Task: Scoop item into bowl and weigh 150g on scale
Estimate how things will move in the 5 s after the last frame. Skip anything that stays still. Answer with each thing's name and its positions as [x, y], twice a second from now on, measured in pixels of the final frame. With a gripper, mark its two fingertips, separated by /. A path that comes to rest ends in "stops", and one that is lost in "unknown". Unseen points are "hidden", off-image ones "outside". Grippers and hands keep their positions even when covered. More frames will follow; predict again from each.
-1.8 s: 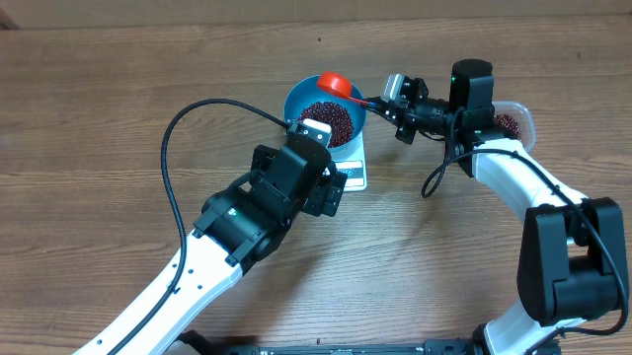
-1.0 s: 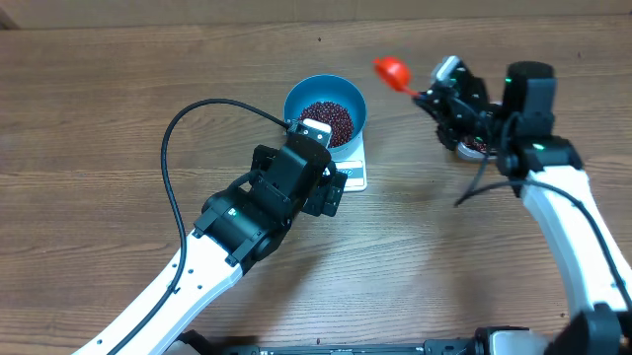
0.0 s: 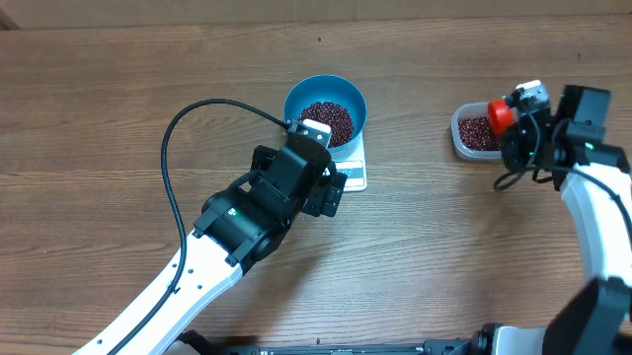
red measuring scoop: [502, 118] [501, 123] [496, 129] [482, 137] [475, 136] [475, 136] [481, 135] [497, 131] [494, 126] [467, 115] [405, 112]
robot's right gripper: [506, 135]/[506, 135] [497, 147]/[497, 147] [502, 146]/[502, 146] [483, 154]/[483, 154] [476, 152]/[476, 152] [486, 150]/[486, 150] [488, 153]/[488, 153] [510, 149]/[510, 149] [507, 145]/[507, 145] [485, 137]/[485, 137] [417, 126]/[417, 126]

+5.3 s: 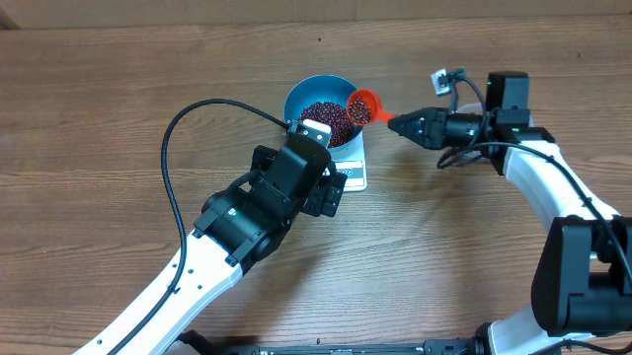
red measuring scoop: [368, 109] [355, 102] [342, 95] [348, 83] [366, 68] [465, 79] [476, 97] [486, 115] [490, 126] [483, 126] [474, 129]
robot's right gripper: [391, 123]/[391, 123] [357, 116]/[357, 116] [358, 111]/[358, 111] [359, 103]/[359, 103] [393, 88]/[393, 88] [479, 106]/[479, 106] [507, 141]/[507, 141] [510, 140]/[510, 140] [505, 144]/[505, 144] [481, 145]/[481, 145] [468, 147]/[468, 147]

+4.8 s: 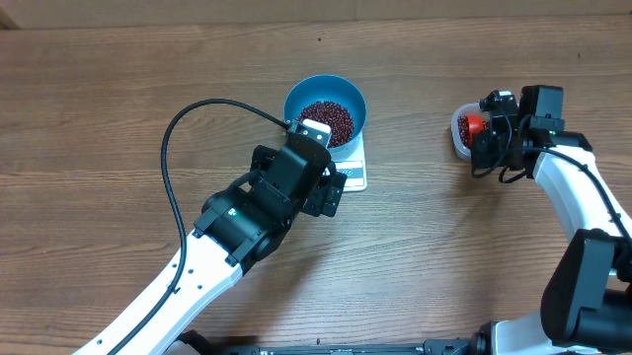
red measuring scoop: [476, 128] [470, 130] [471, 129] [483, 132] [503, 131] [499, 116] [462, 106] [399, 99] [365, 99] [345, 103] [340, 103]
robot's right gripper: [472, 147]/[472, 147] [468, 144]/[468, 144] [470, 140]/[470, 140] [492, 144]/[492, 144] [516, 145]/[516, 145] [516, 134]/[516, 134] [475, 127]/[475, 127] [420, 112]/[420, 112] [388, 111]/[388, 111] [361, 117]/[361, 117] [361, 117]/[361, 117]

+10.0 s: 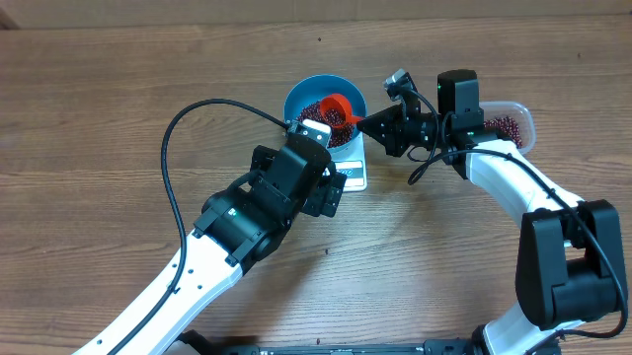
red measuring scoop: [339, 111] [339, 111] [342, 109] [402, 103] [462, 97] [504, 99] [516, 116] [493, 116] [438, 101] [404, 92] [383, 87]
robot's right gripper: [361, 123]/[361, 123] [360, 123]/[360, 123] [368, 120]/[368, 120] [426, 106]/[426, 106] [497, 102]/[497, 102] [524, 124]/[524, 124] [539, 138]/[539, 138] [525, 133]/[525, 133] [473, 109]/[473, 109] [400, 116]/[400, 116] [377, 118]/[377, 118]

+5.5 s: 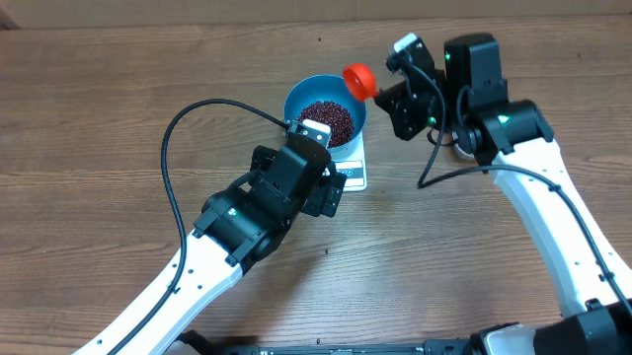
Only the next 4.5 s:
red measuring scoop: [361, 83] [344, 98] [336, 109] [333, 116] [324, 117] [332, 105] stops
robot's right gripper: [377, 96]/[377, 96] [358, 110]/[358, 110] [346, 117]/[346, 117] [350, 129]/[350, 129] [337, 126]/[337, 126] [351, 113]/[351, 113] stops

